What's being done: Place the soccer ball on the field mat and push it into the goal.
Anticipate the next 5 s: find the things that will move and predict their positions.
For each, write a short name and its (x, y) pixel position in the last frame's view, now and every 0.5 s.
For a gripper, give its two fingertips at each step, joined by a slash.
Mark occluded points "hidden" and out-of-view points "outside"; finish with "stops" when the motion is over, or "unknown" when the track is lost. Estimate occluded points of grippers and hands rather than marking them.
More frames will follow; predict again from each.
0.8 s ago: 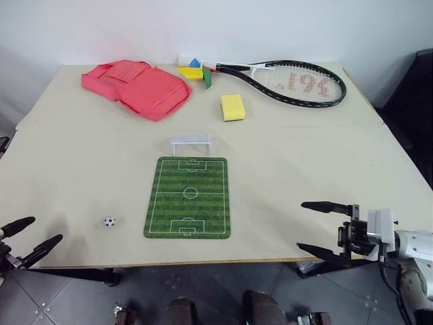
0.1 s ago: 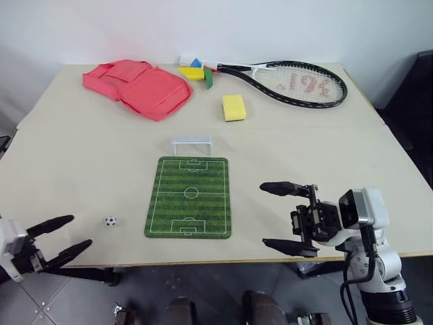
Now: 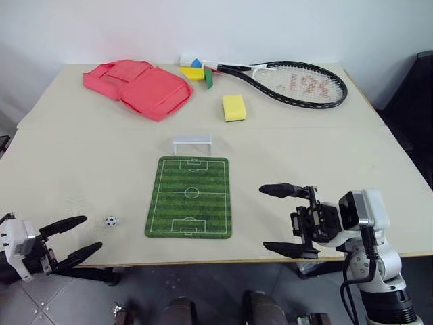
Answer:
small black and white soccer ball: (110, 221) (110, 221) (111, 222) (159, 204) (182, 209) (195, 221) (194, 222) (194, 223) stops
left gripper: (87, 218)/(102, 244) (104, 212)/(118, 236) (112, 217)/(120, 228) (160, 199)/(166, 209) (184, 204)/(188, 215) (198, 216)/(200, 228) (198, 216)/(199, 230) (197, 213)/(197, 235) (191, 211)/(190, 236) (139, 240)/(140, 258) (167, 247)/(168, 257)
right gripper: (259, 189)/(263, 243) (260, 194)/(264, 247) (269, 198)/(269, 248) (294, 204)/(292, 249) (296, 205)/(293, 248) (291, 203)/(288, 246) (289, 200)/(285, 242) (284, 196)/(280, 238) (281, 194)/(277, 235) (286, 194)/(283, 236) (295, 209)/(293, 251)

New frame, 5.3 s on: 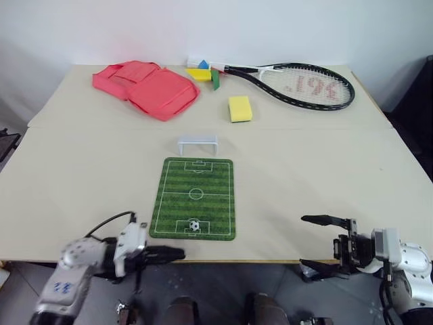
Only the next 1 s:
small black and white soccer ball: (194, 225) (195, 212) (195, 158)
left gripper: (184, 251)/(185, 256) (203, 217)/(204, 221) (197, 184)/(198, 188)
right gripper: (301, 218)/(300, 260) (295, 223)/(293, 267) (296, 168)/(276, 199)

